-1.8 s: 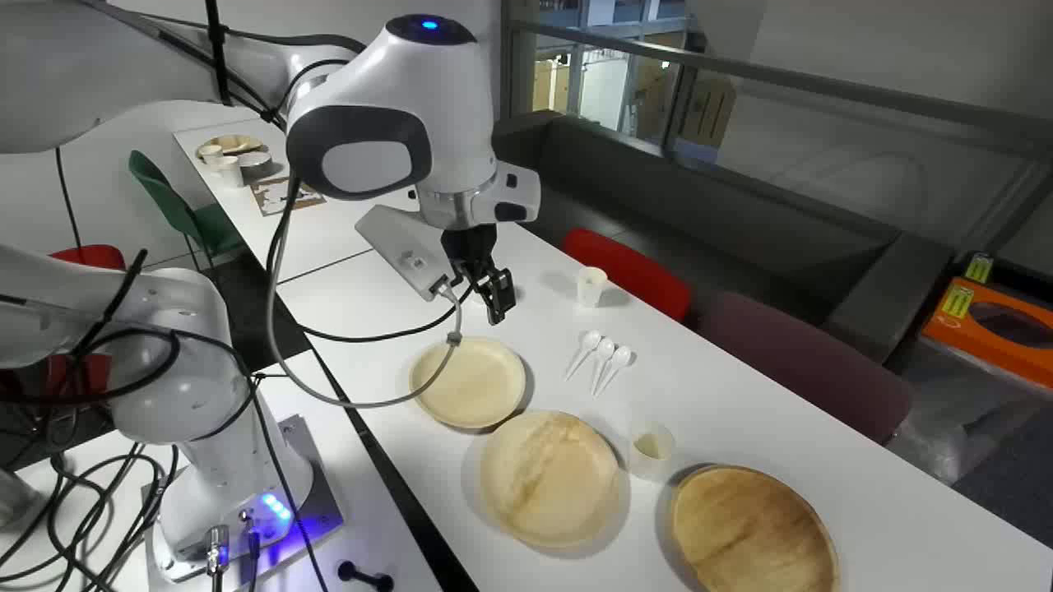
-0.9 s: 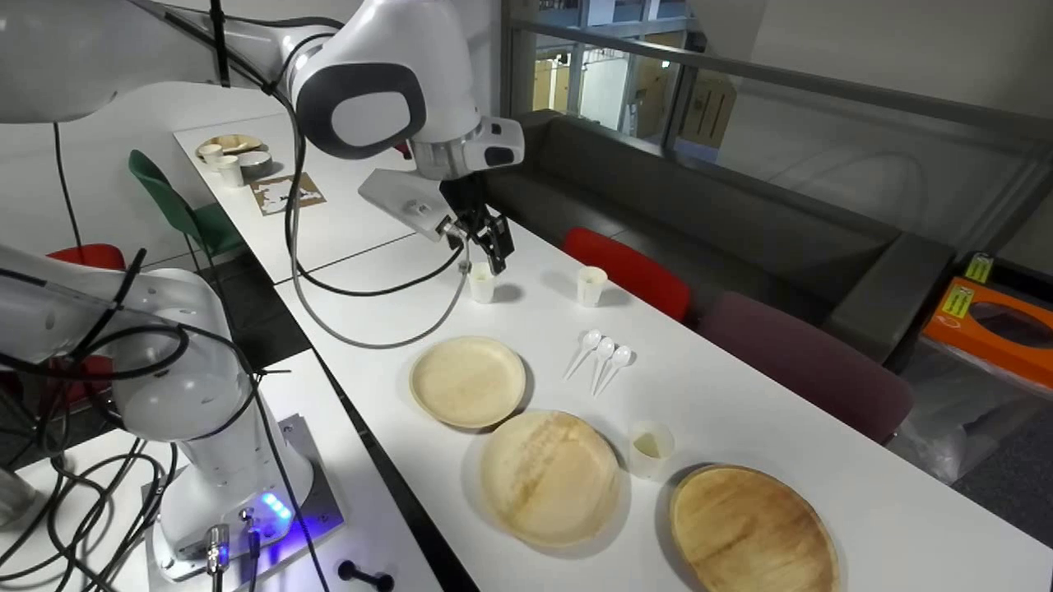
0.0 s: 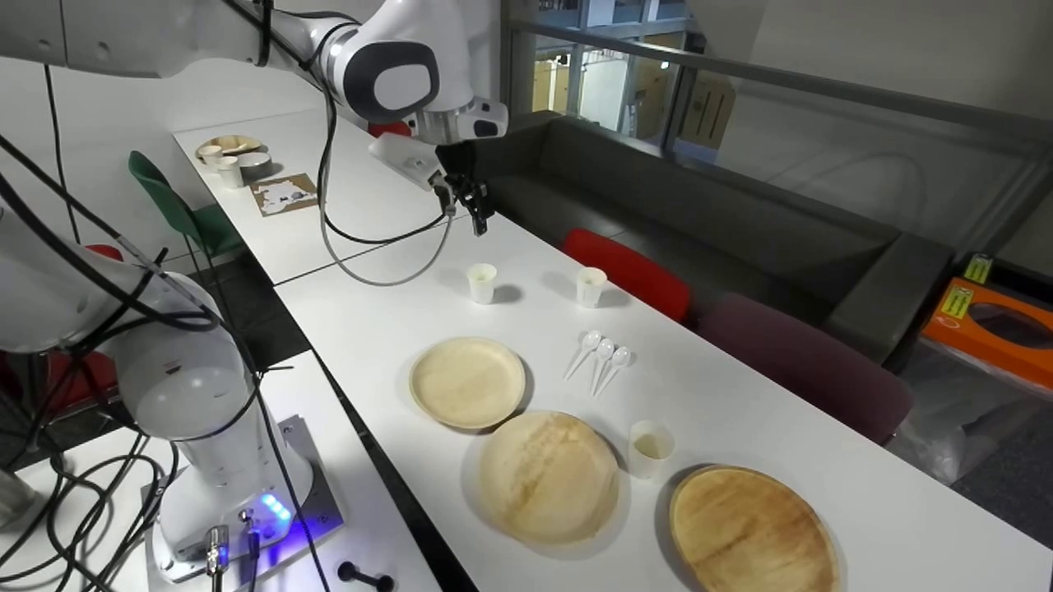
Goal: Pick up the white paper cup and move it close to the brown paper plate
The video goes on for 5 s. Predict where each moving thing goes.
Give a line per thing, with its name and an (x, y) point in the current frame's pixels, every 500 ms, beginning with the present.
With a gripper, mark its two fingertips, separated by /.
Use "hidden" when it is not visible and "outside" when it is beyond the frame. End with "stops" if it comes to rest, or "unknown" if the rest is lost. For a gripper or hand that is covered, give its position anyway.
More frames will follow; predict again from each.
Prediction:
gripper: (483, 234)/(451, 214) (484, 235)/(454, 214) (485, 237)/(465, 217) (492, 244)/(472, 227) (505, 258)/(482, 242) (504, 258)/(481, 241) (512, 253)/(488, 237) (525, 256)/(500, 243) (511, 274)/(485, 264) stops

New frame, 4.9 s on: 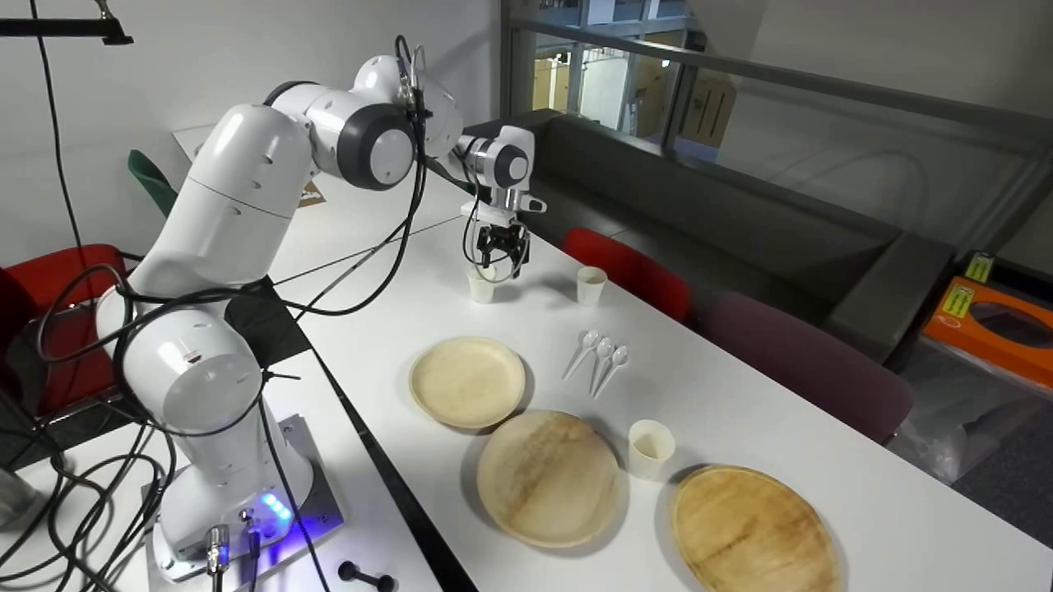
white paper cup: (482, 283) (482, 283) (482, 283) (484, 284) (491, 287) (506, 291) (526, 303) (531, 314) (533, 329) (534, 344) (531, 343)
gripper: (514, 279)/(487, 270) (518, 281)/(491, 272) (518, 286)/(492, 276) (512, 292)/(493, 285) (504, 291)/(500, 290) (512, 286)/(511, 286) (534, 300)/(534, 300) (538, 312)/(538, 312) (542, 332)/(541, 331) (540, 350)/(540, 349) (540, 351)/(530, 339)

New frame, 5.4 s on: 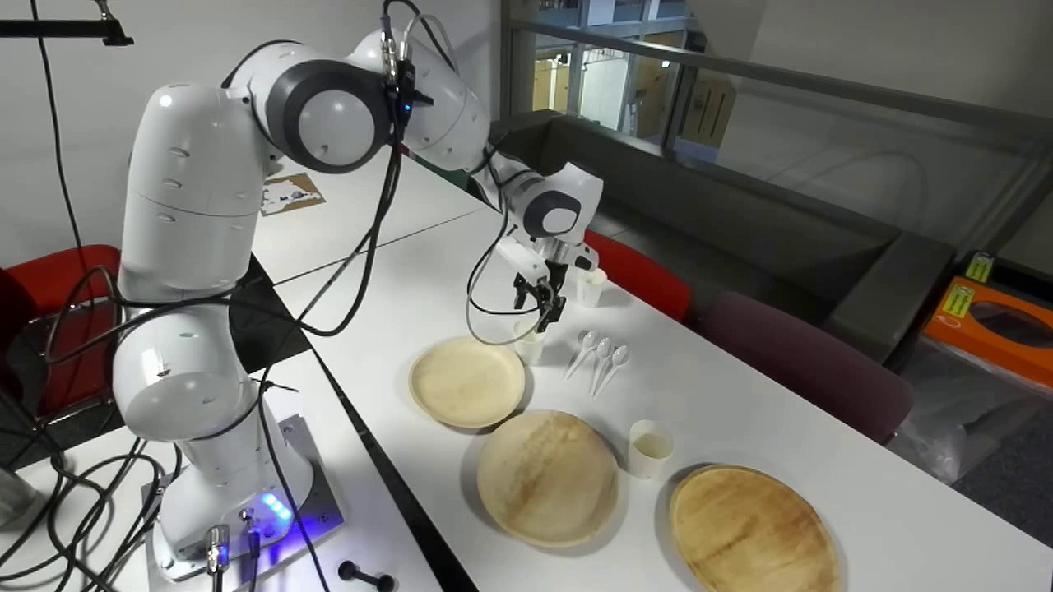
small light brown plate: (467, 381) (467, 381) (467, 381) (467, 381) (467, 381) (467, 381) (466, 378) (464, 370) (459, 356) (453, 348) (448, 349)
gripper: (538, 333)/(519, 311) (510, 327)/(484, 306) (483, 334)/(454, 315) (481, 340)/(453, 321) (476, 358)/(452, 342) (469, 361)/(461, 356) (470, 367)/(470, 367) (466, 356)/(466, 356) (455, 346)/(455, 345) (444, 338)/(444, 338) (441, 340)/(440, 340)

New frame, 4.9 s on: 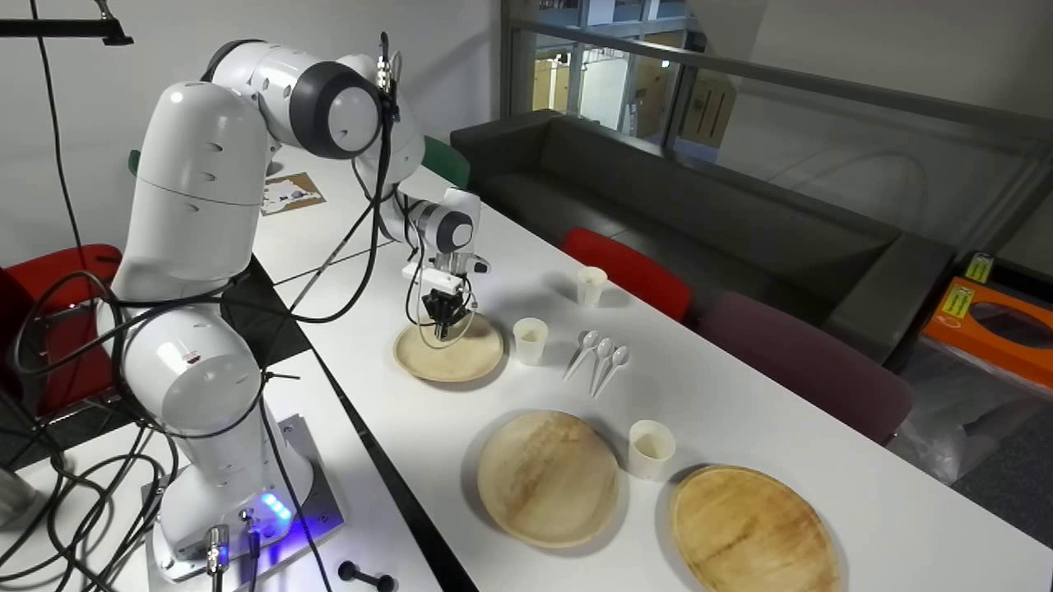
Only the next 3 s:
gripper: (441, 339)/(441, 338) (436, 345)/(435, 345) (435, 349)/(429, 347) (443, 351)/(419, 342) (446, 322)/(413, 315) (442, 298)/(407, 293) (442, 295)/(407, 290)

